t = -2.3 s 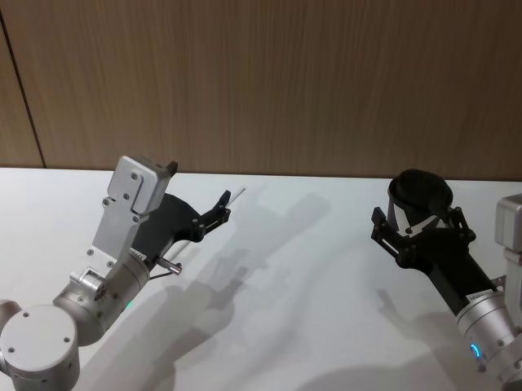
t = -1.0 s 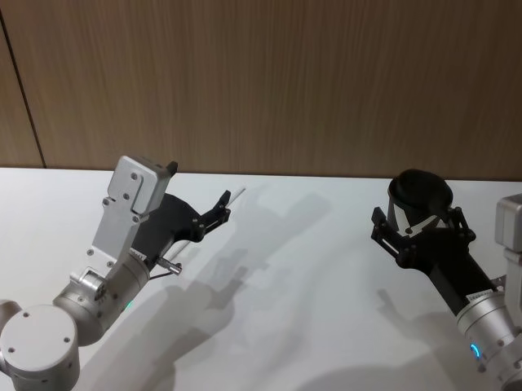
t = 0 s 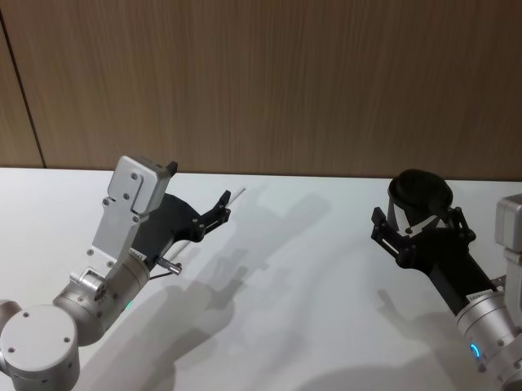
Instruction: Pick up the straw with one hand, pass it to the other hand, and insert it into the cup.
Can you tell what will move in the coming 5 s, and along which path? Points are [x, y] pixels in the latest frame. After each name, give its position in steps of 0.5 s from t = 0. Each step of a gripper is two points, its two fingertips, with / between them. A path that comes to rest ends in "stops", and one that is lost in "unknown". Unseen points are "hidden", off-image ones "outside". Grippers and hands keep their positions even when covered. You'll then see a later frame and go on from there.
robot's left gripper: [175, 164]/[226, 193] [175, 164]/[226, 193] [175, 164]/[226, 193] [175, 164]/[226, 193] [175, 164]/[226, 193] [171, 171]/[222, 200] [157, 188]/[209, 215] [142, 213]/[194, 236] [137, 231]/[187, 253] [137, 222]/[184, 247] [136, 219]/[182, 240]

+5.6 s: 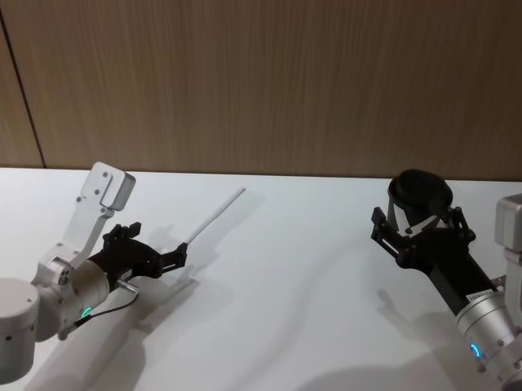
white straw: [206, 225] [206, 225] [206, 225] [206, 225] [206, 225] [206, 225] [206, 225] [207, 222] [213, 211] [219, 200] [234, 176]
robot's left gripper: [138, 225]/[183, 246] [147, 226]/[189, 248] [153, 229]/[194, 251] [153, 230]/[195, 251] [155, 234]/[197, 255] [156, 237]/[196, 256] [165, 242]/[188, 252] [173, 247]/[176, 249] [173, 248]/[175, 248] [180, 238]/[182, 239] [194, 209]/[195, 210]

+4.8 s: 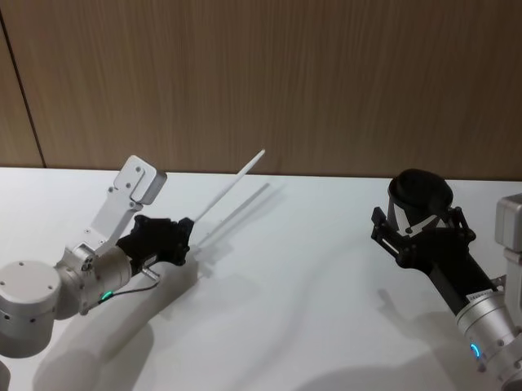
white straw: [222, 193] [251, 151] [277, 119] [298, 102] [318, 89] [334, 91] [340, 91] stops
robot's left gripper: [188, 222]/[189, 223] [205, 189]/[206, 190] [226, 152]/[227, 153] [240, 133]/[241, 135] [251, 133]/[252, 135] [265, 134]/[267, 136] [271, 134]/[272, 136] stops
robot's right gripper: [377, 212]/[433, 199] [377, 212]/[433, 199] [377, 212]/[433, 199] [377, 212]/[433, 199] [377, 212]/[433, 199] [377, 212]/[433, 199] [377, 212]/[433, 199] [377, 211]/[433, 198] [382, 196]/[436, 189] [385, 166]/[434, 166] [387, 130]/[426, 140]

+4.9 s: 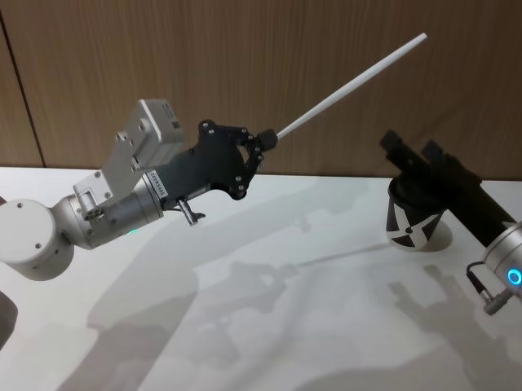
robot's right gripper: [386, 137]/[427, 145] [382, 107]/[414, 125] [368, 91]/[397, 115] [349, 84]/[378, 110] [344, 69]/[372, 97] [348, 60]/[375, 88] [350, 59]/[374, 85] [356, 65]/[368, 79] [364, 73]/[366, 75] stops

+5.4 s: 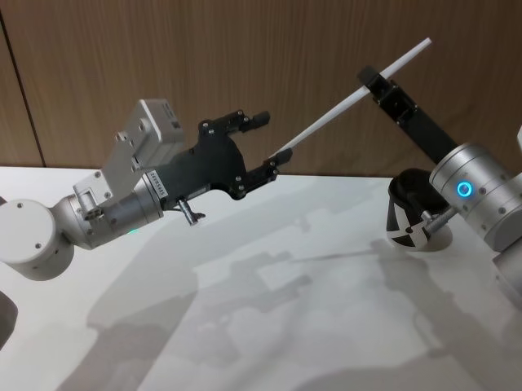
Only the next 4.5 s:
white straw: [349, 101] [372, 92] [396, 88] [418, 95] [440, 103] [461, 103] [475, 109] [473, 112] [470, 116] [468, 119]
robot's left gripper: [269, 117]/[288, 149] [262, 106]/[294, 161] stops
robot's right gripper: [365, 71]/[366, 72] [384, 61]/[385, 61] [404, 59]/[405, 59] [420, 70]/[422, 69] [441, 76]/[443, 76] [460, 77]/[462, 77] [473, 83]/[475, 83] [476, 85]/[478, 85] [472, 89]/[474, 88] [466, 94]/[467, 93]

